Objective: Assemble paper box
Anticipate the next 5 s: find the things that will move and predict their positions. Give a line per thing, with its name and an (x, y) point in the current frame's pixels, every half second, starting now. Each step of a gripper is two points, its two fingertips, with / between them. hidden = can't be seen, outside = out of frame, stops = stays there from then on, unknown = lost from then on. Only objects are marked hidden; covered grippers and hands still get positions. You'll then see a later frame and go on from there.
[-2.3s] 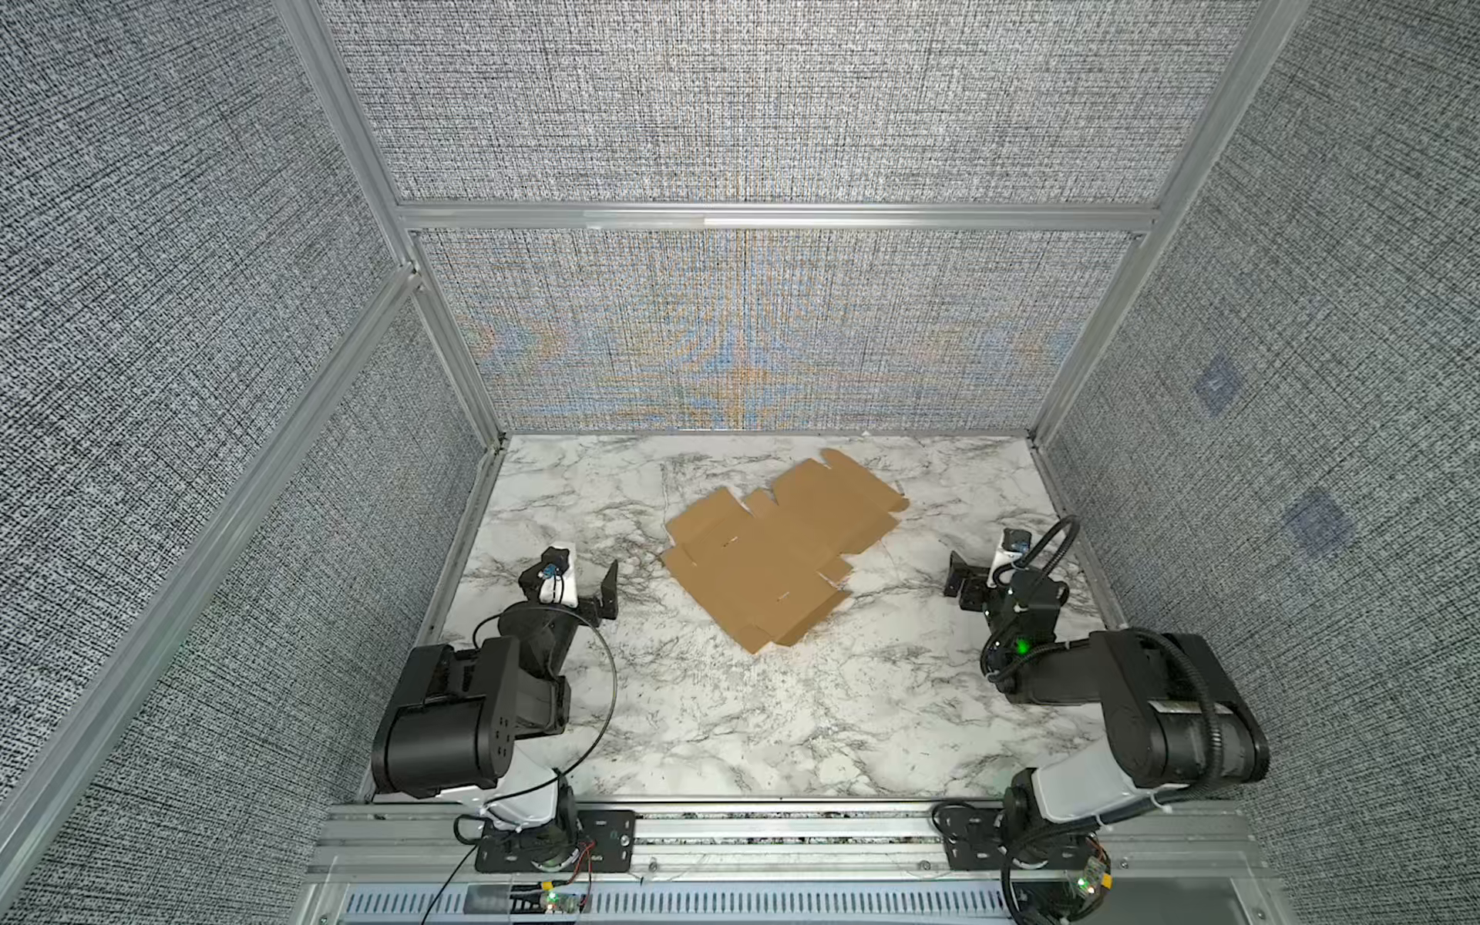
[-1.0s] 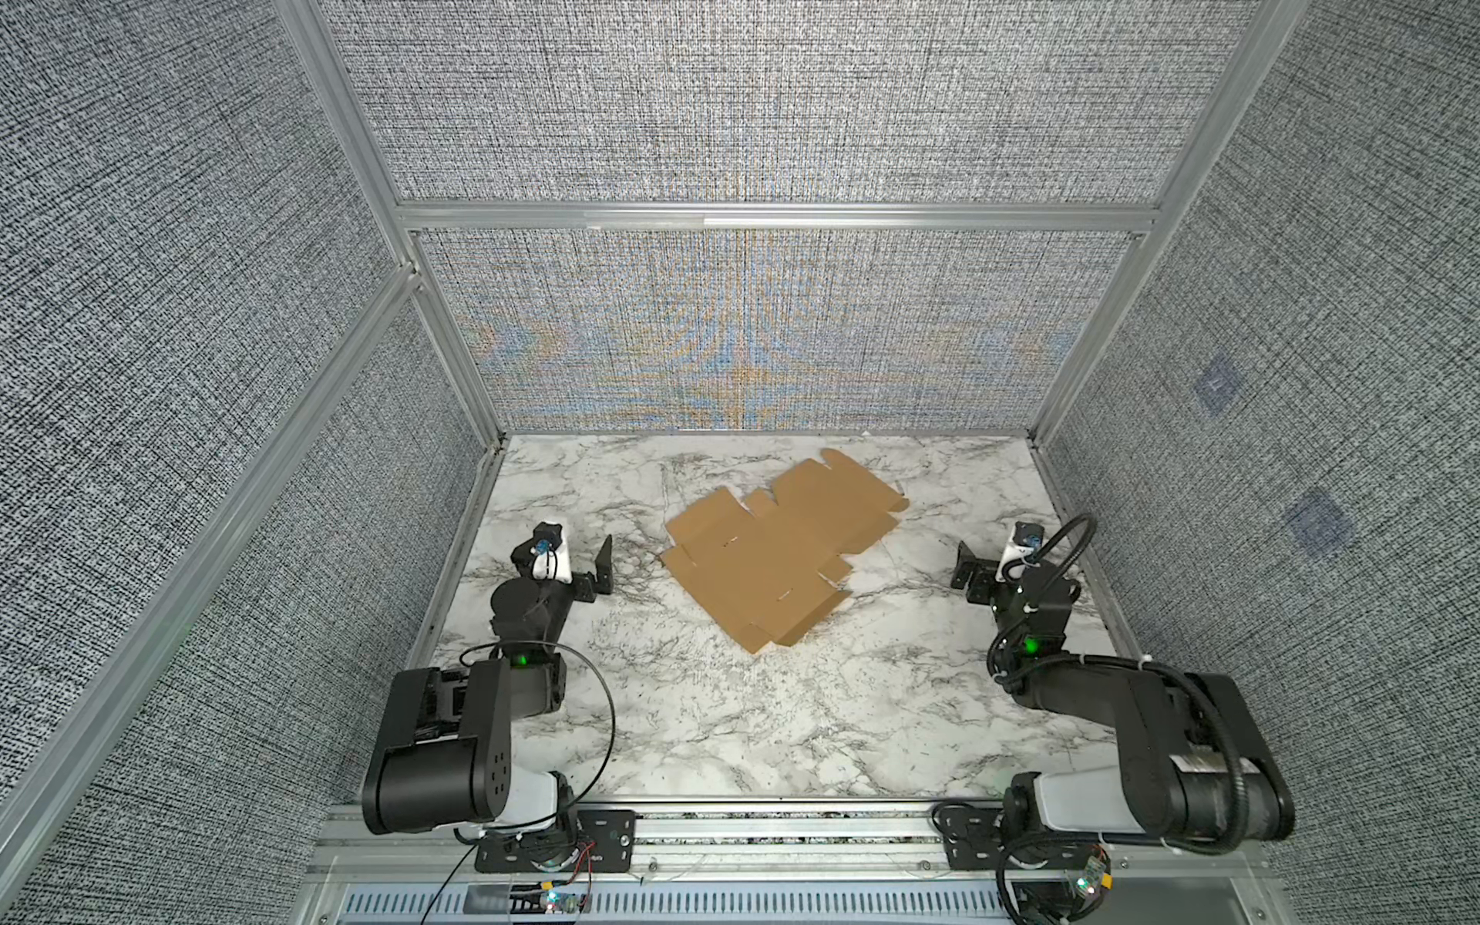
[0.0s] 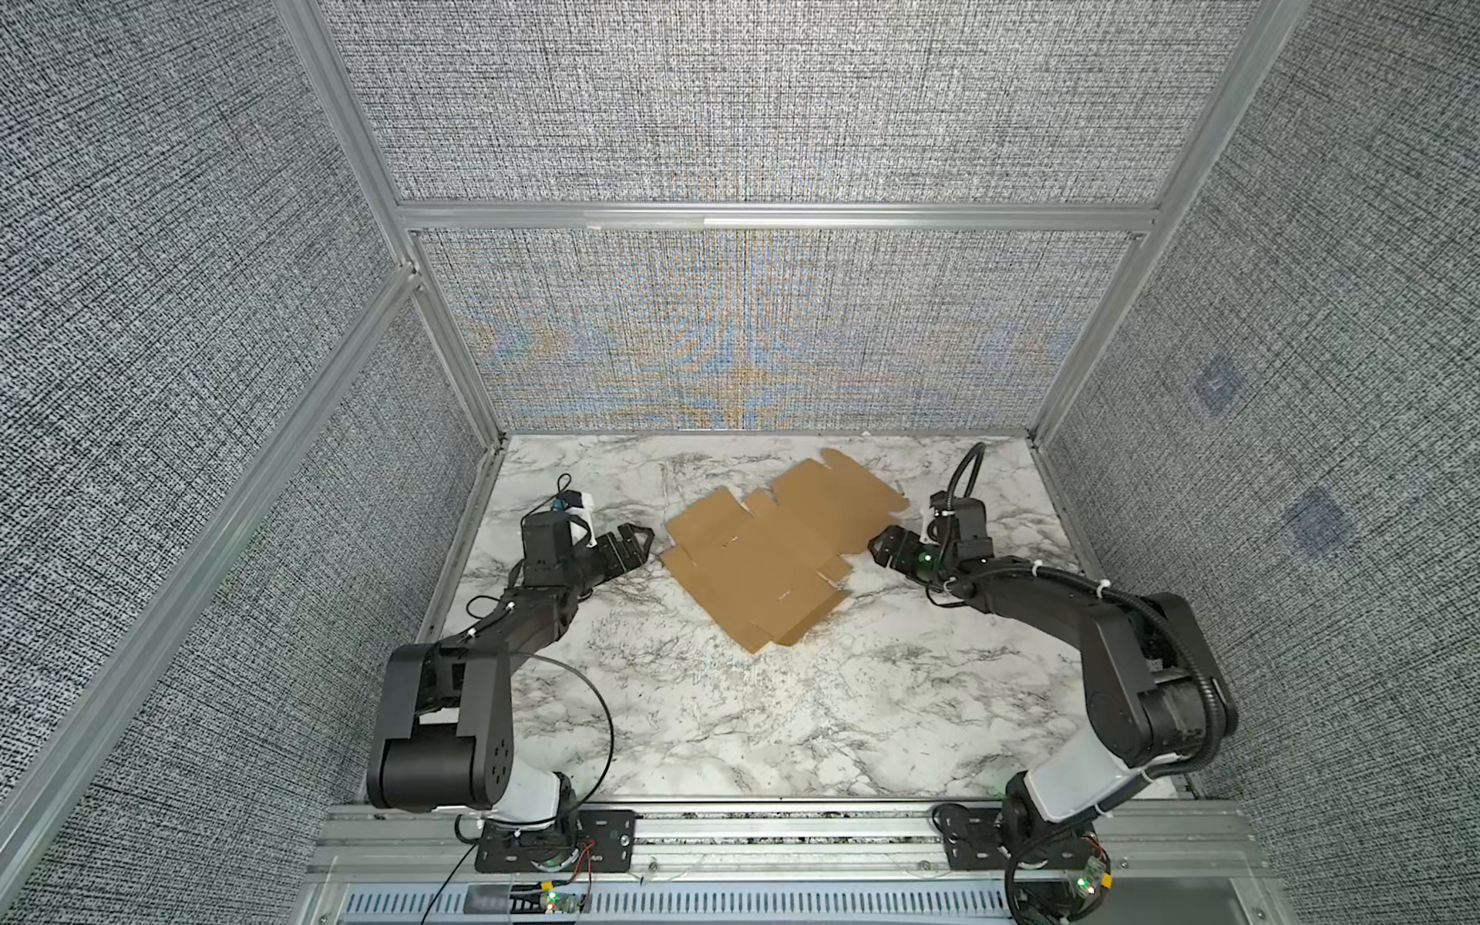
brown cardboard box blank: (779, 548) (779, 548) (779, 548) (779, 546) (778, 541) (769, 552) (753, 572) (746, 591) (742, 607) stops
robot's left gripper: (611, 550)/(649, 533) (623, 548)/(657, 531) (633, 551)/(666, 532) (623, 521)/(660, 508) (621, 508)/(662, 503) (642, 475)/(683, 489) (654, 436)/(688, 470) (696, 433)/(712, 484) (723, 486)/(726, 520) (724, 506)/(724, 509) (712, 487)/(713, 489)
robot's right gripper: (871, 543)/(907, 561) (843, 555)/(868, 571) (857, 540)/(878, 559) (865, 520)/(872, 530) (866, 498)/(867, 498) (852, 502)/(852, 502) (823, 513)/(823, 513) (810, 523)/(810, 522) (794, 536)/(795, 535) (793, 544)/(800, 531) (808, 519)/(817, 513)

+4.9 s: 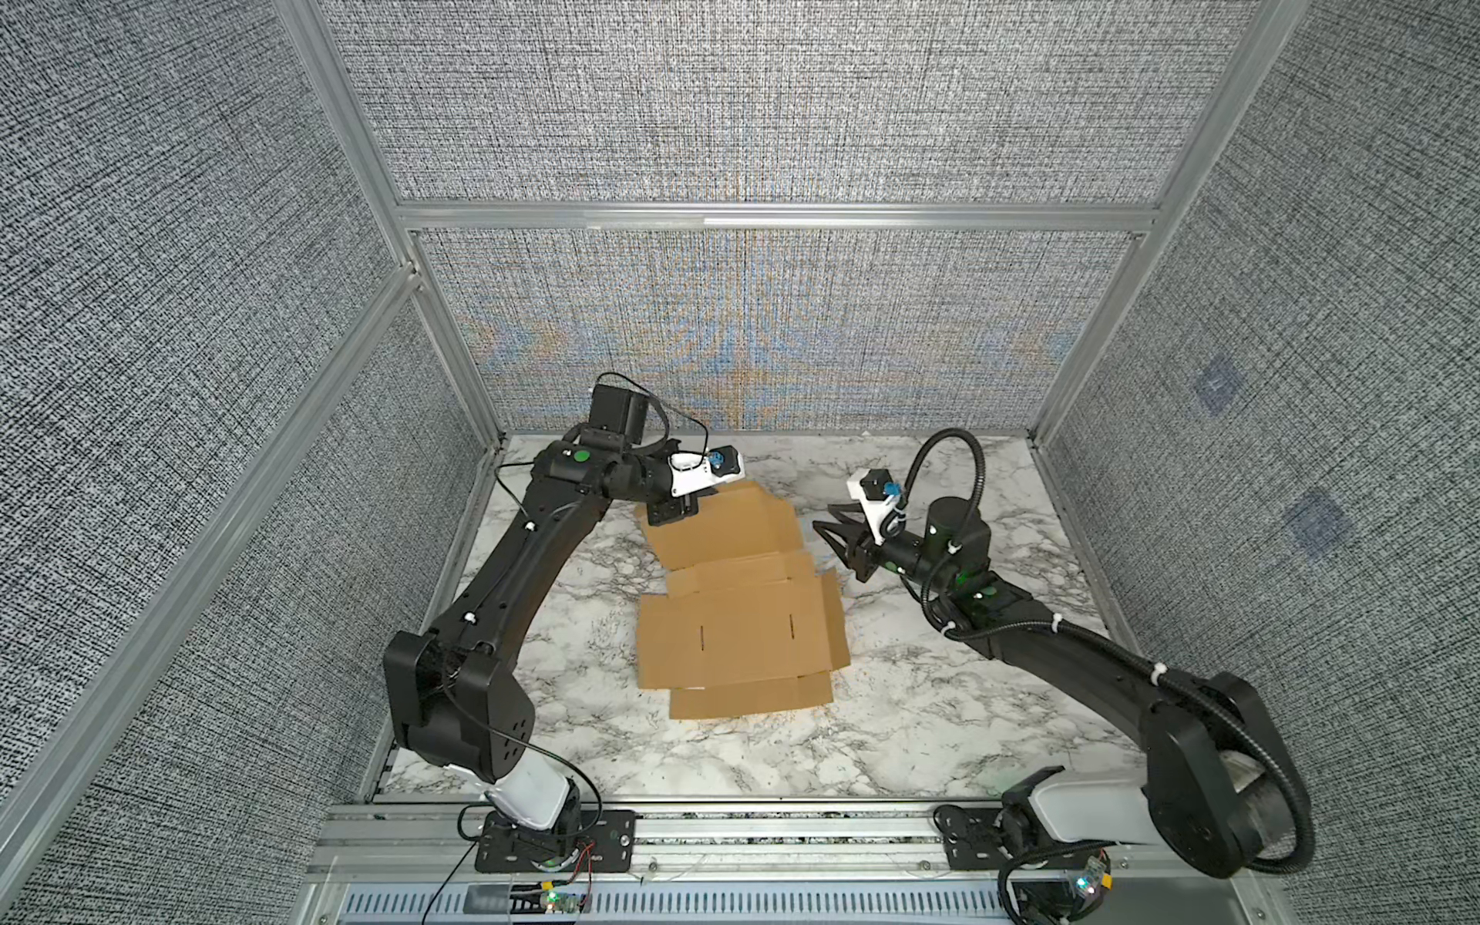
brown cardboard box blank: (738, 604) (733, 594) (733, 597) (734, 593) (736, 590) (738, 586) (736, 580) (734, 575) stops
robot's right gripper: (814, 523)/(828, 509) (801, 555)/(802, 555) (809, 544)/(810, 544) (788, 540)/(789, 540) (775, 539)/(775, 539) (761, 544)/(762, 544) (764, 540)/(765, 540) (756, 530)/(757, 530) (793, 531)/(800, 532) (870, 624)/(871, 624) (842, 600)/(842, 601)

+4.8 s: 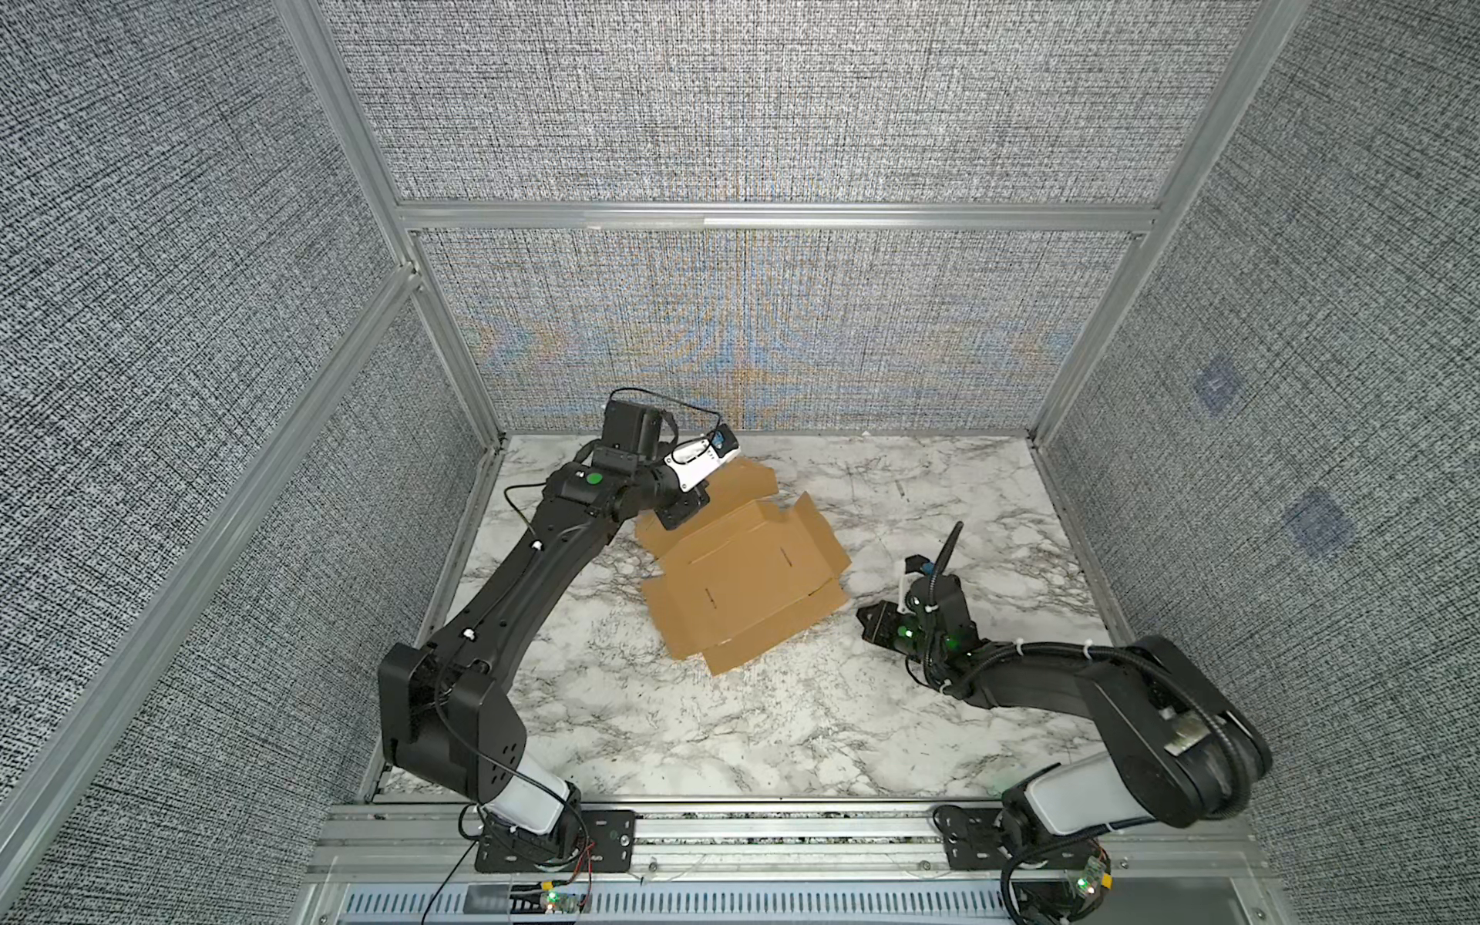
brown cardboard box blank: (738, 567) (738, 567) (738, 569) (738, 569) (741, 568) (749, 561) (756, 550) (788, 530) (819, 579) (804, 609) (823, 585)
robot's left gripper: (703, 482)/(704, 484) (703, 482)/(704, 484) (703, 483)/(704, 485) (703, 485)/(704, 487) (703, 486)/(704, 487) (700, 478)/(702, 480) (699, 476)/(704, 480) (670, 451)/(706, 478) (682, 468)/(715, 492) (689, 500)/(720, 521) (691, 546)/(714, 558)
robot's right gripper: (858, 613)/(859, 613) (817, 591)/(818, 591) (806, 605)/(806, 605) (809, 605)/(810, 605) (840, 622)/(857, 624) (808, 618)/(822, 626) (821, 595)/(821, 595) (873, 541)/(874, 541) (908, 526)/(909, 526) (881, 542)/(882, 542) (896, 514)/(897, 514)

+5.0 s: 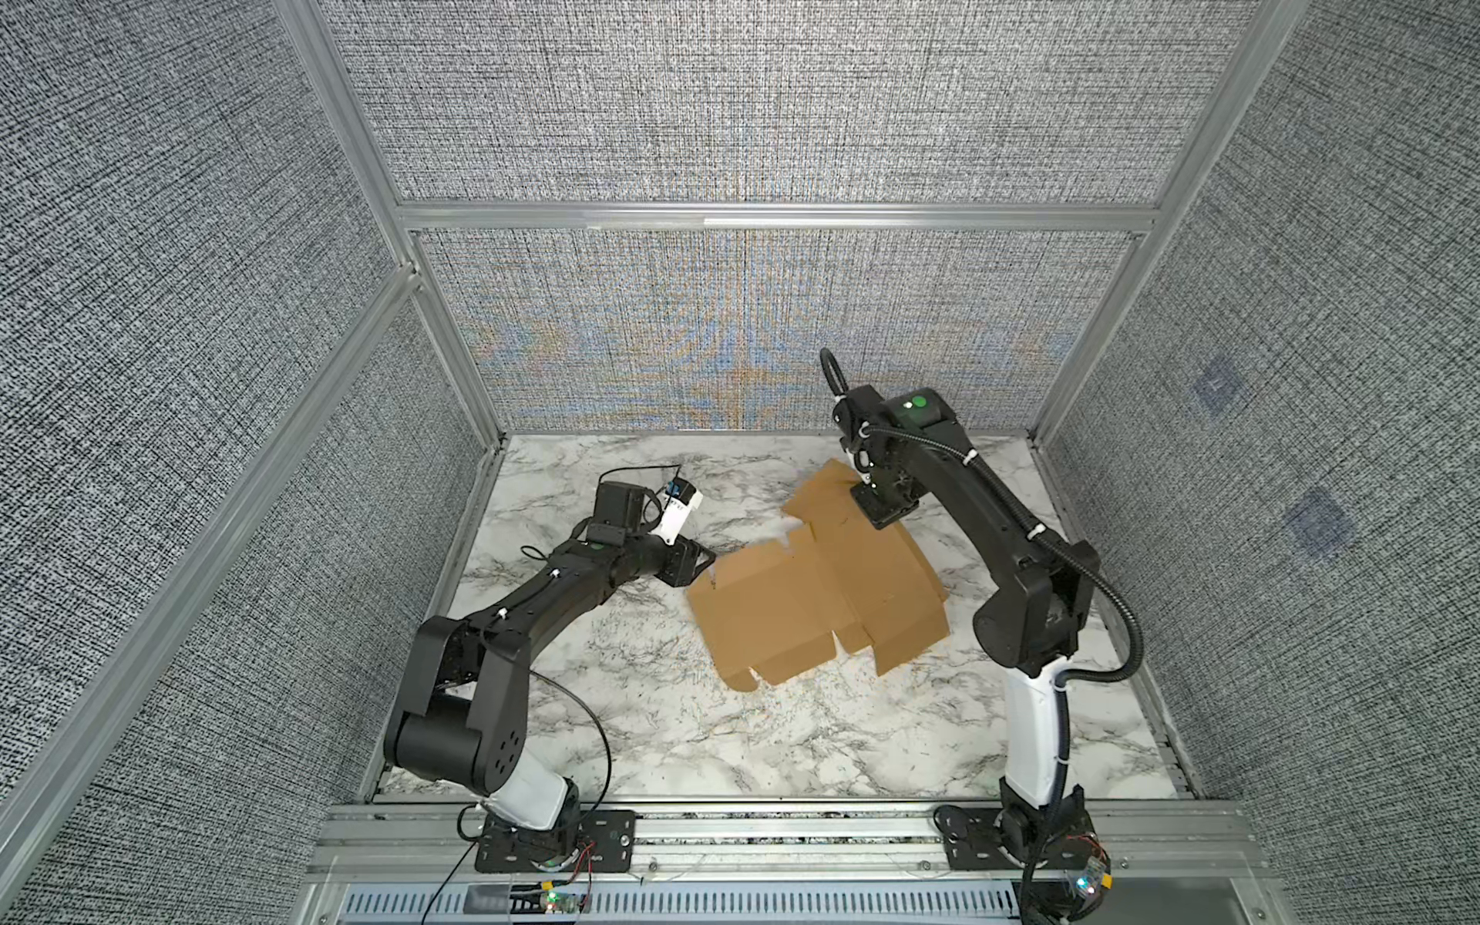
brown cardboard box blank: (823, 585) (828, 590) (821, 601) (821, 608) (809, 613) (809, 613) (805, 620) stops
robot's left gripper: (691, 546)/(714, 558) (714, 598)/(714, 598) (717, 615)/(717, 615) (718, 614)/(719, 614) (722, 614)/(723, 614) (723, 613)/(724, 613) (721, 609)/(727, 611) (722, 608)/(728, 609) (711, 524)/(726, 528) (742, 506)/(751, 507) (775, 507)/(782, 509)
robot's right gripper: (896, 514)/(897, 514) (892, 514)/(892, 513) (871, 525)/(872, 525) (866, 542)/(867, 541) (853, 542)/(854, 542) (845, 547)/(846, 547) (840, 550)/(841, 550) (833, 556)/(834, 555) stops

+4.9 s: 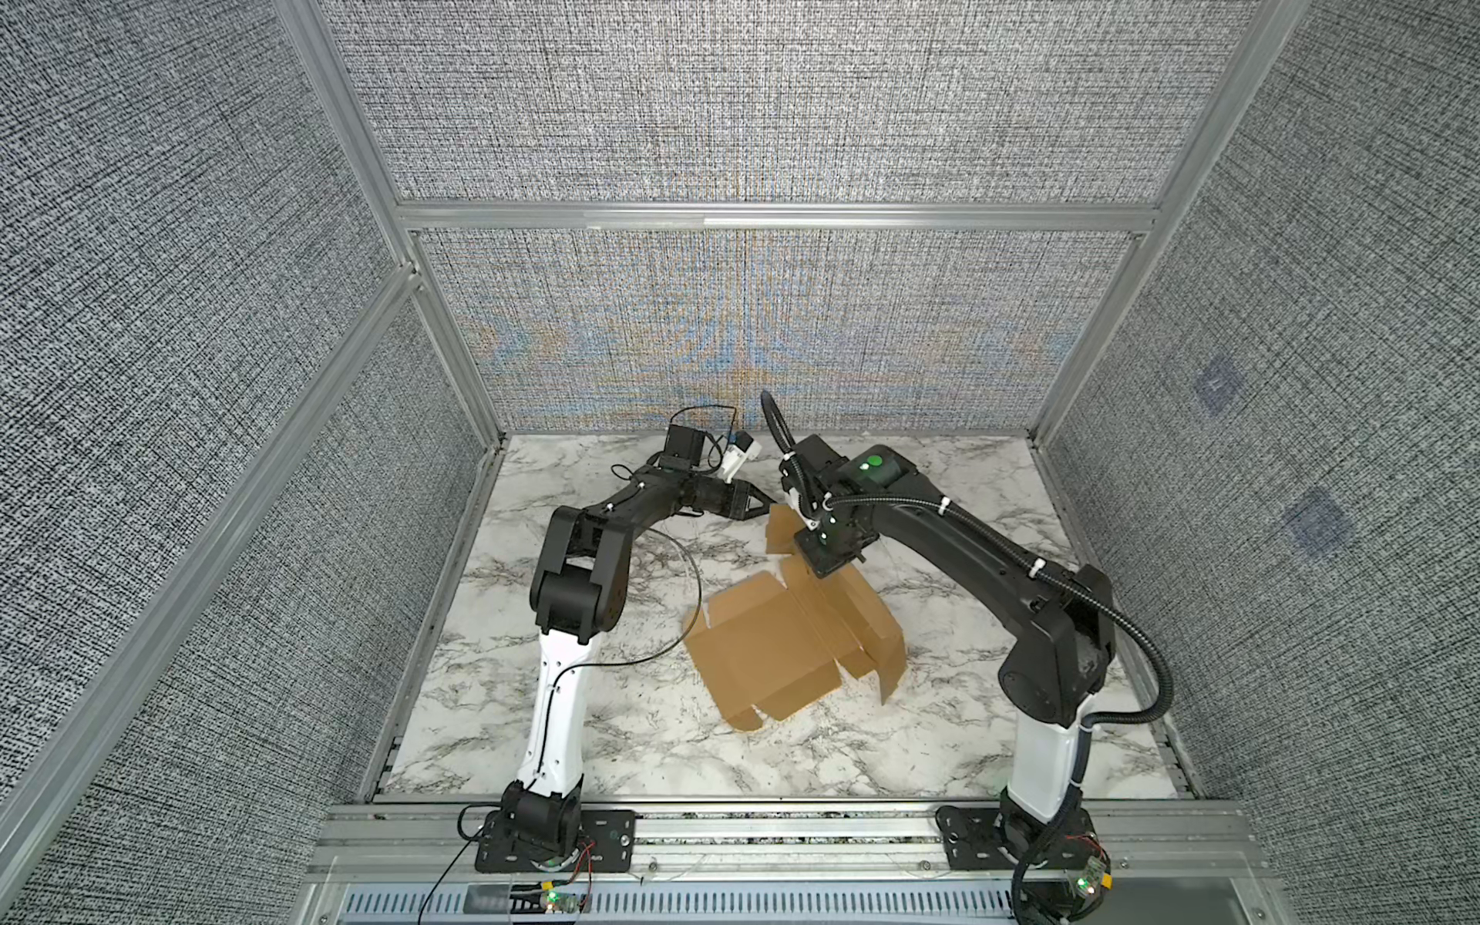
brown cardboard box blank: (798, 627) (802, 627) (802, 627) (802, 627) (802, 627) (800, 630) (787, 647) (784, 651) (805, 638) (830, 624) (839, 620)
robot's left gripper: (770, 505)/(777, 507) (779, 525)/(785, 527) (783, 538)/(789, 539) (786, 542)/(793, 545) (794, 518)/(799, 532) (776, 502)/(775, 521) (777, 462)/(786, 478) (795, 470)/(800, 487) (771, 448)/(778, 465) (783, 456)/(789, 475) (812, 472)/(818, 493)
robot's right gripper: (827, 559)/(828, 559) (838, 556)/(838, 556) (840, 554)/(841, 554) (838, 555)/(838, 554) (837, 555)/(838, 555) (839, 554)/(840, 554) (841, 554)/(842, 554) (842, 558)/(843, 557) (859, 524)/(860, 523) (849, 544)/(849, 544) (868, 538)/(869, 537)

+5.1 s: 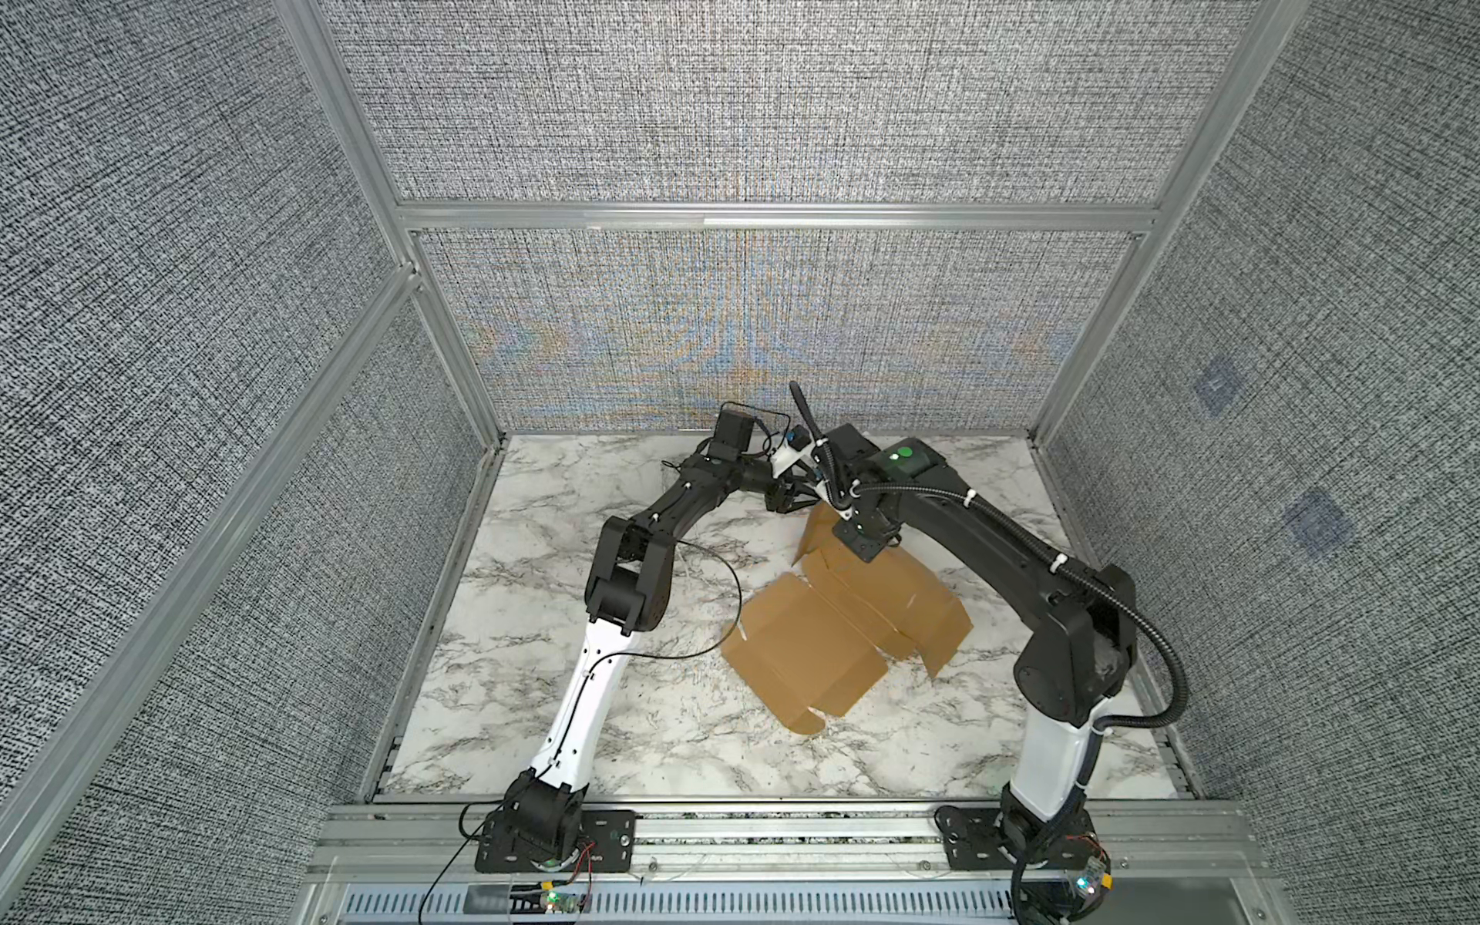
brown cardboard box blank: (842, 620) (842, 622) (842, 622) (842, 624) (842, 629) (842, 632) (840, 634) (838, 634) (833, 634) (831, 635) (807, 629)
robot's left gripper: (819, 476)/(824, 497) (814, 501)/(817, 519) (816, 517)/(819, 535) (820, 529)/(822, 548) (820, 537)/(821, 557) (821, 540)/(819, 564) (822, 550)/(819, 572) (820, 554)/(821, 570) (816, 554)/(819, 566) (823, 551)/(826, 558) (824, 548)/(827, 553)

